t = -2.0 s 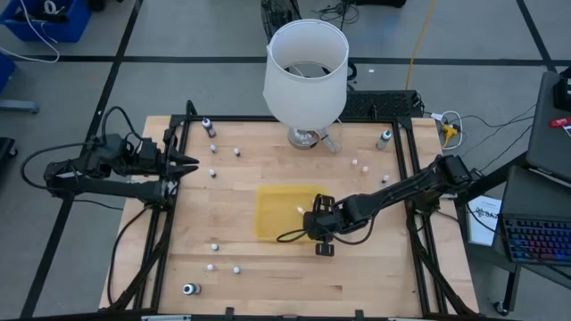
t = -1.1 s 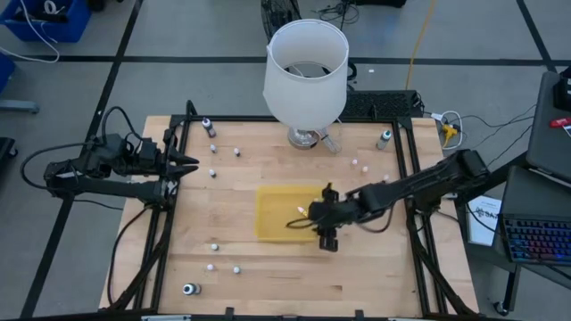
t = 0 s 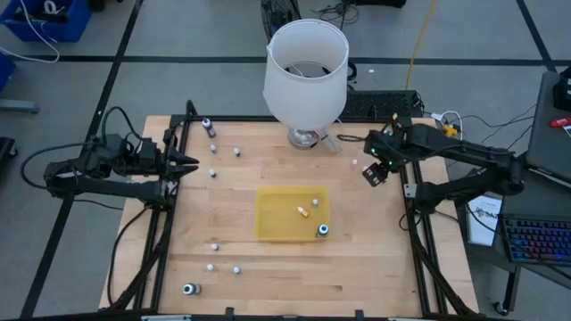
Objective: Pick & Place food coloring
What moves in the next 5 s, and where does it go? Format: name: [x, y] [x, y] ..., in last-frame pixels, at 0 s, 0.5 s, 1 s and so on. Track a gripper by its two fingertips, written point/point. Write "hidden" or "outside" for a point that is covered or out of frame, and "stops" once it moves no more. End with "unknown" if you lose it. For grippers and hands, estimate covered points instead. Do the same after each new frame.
robot's right gripper: [378, 173]/[387, 167] [383, 179]/[392, 174] [381, 178]/[390, 174] [381, 181]/[390, 177] [380, 180]/[389, 177] [378, 183]/[387, 180] stops

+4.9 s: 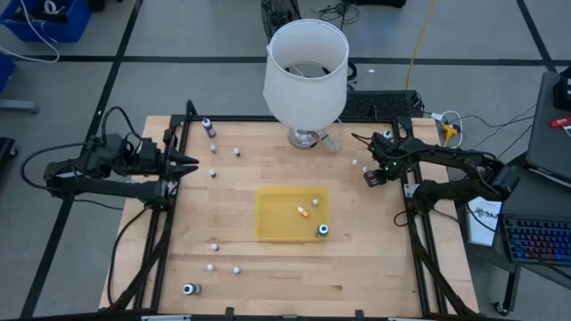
robot's right gripper: [379, 182]/[385, 180] [378, 183]/[381, 182] [351, 174]/[352, 172] [314, 183]/[315, 180] [287, 204]/[287, 201] [291, 207]/[291, 204] [295, 207]/[295, 204] [299, 204]/[299, 201] [299, 201]/[299, 198] [301, 203]/[301, 198] [300, 200]/[300, 193]

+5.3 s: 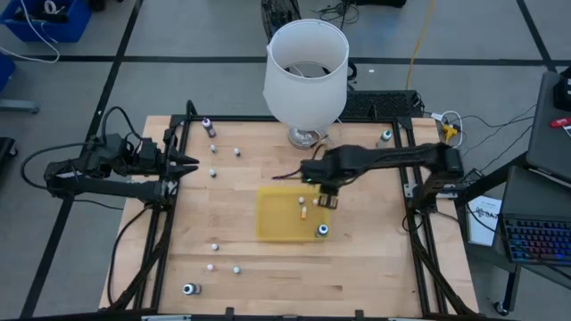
robot's right gripper: [327, 187]/[329, 179] [362, 168]/[369, 158] [370, 171]/[379, 162] [363, 172]/[372, 164] [359, 176]/[367, 168] [361, 175]/[368, 168] [362, 175]/[369, 169] [362, 175]/[368, 169] [364, 174]/[365, 171] [358, 178]/[359, 176] [332, 184]/[333, 181]

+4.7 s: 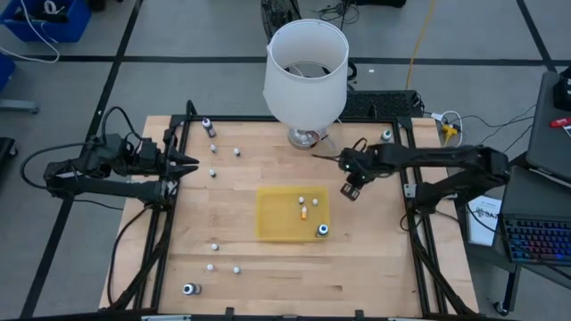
robot's right gripper: [350, 181]/[352, 178] [316, 188]/[317, 185] [291, 204]/[291, 201] [296, 214]/[296, 211] [302, 215]/[302, 211] [301, 216]/[301, 209] [305, 204]/[305, 197] [343, 167]/[348, 154] [354, 161]/[363, 151] [350, 167]/[359, 157] [349, 169]/[357, 160]

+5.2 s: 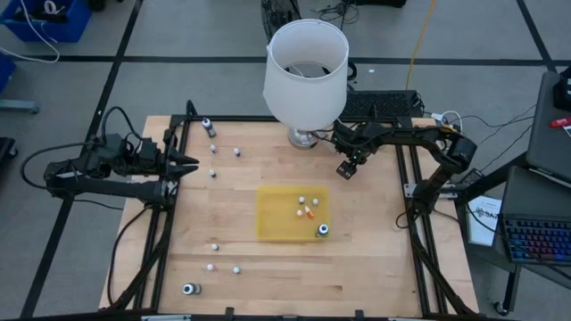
robot's right gripper: [349, 169]/[357, 160] [351, 167]/[356, 162] [349, 160]/[351, 158] [328, 172]/[329, 169] [321, 193]/[321, 191] [312, 195]/[313, 192] [317, 208]/[317, 205] [319, 211]/[319, 209] [319, 211]/[319, 208] [317, 214]/[317, 206] [312, 210]/[313, 202]

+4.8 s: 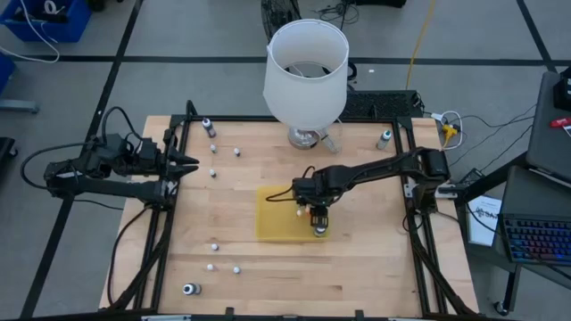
robot's right gripper: [315, 212]/[315, 204] [318, 205]/[319, 197] [360, 161]/[366, 152] [380, 135]/[393, 129] [378, 140]/[390, 135] stops

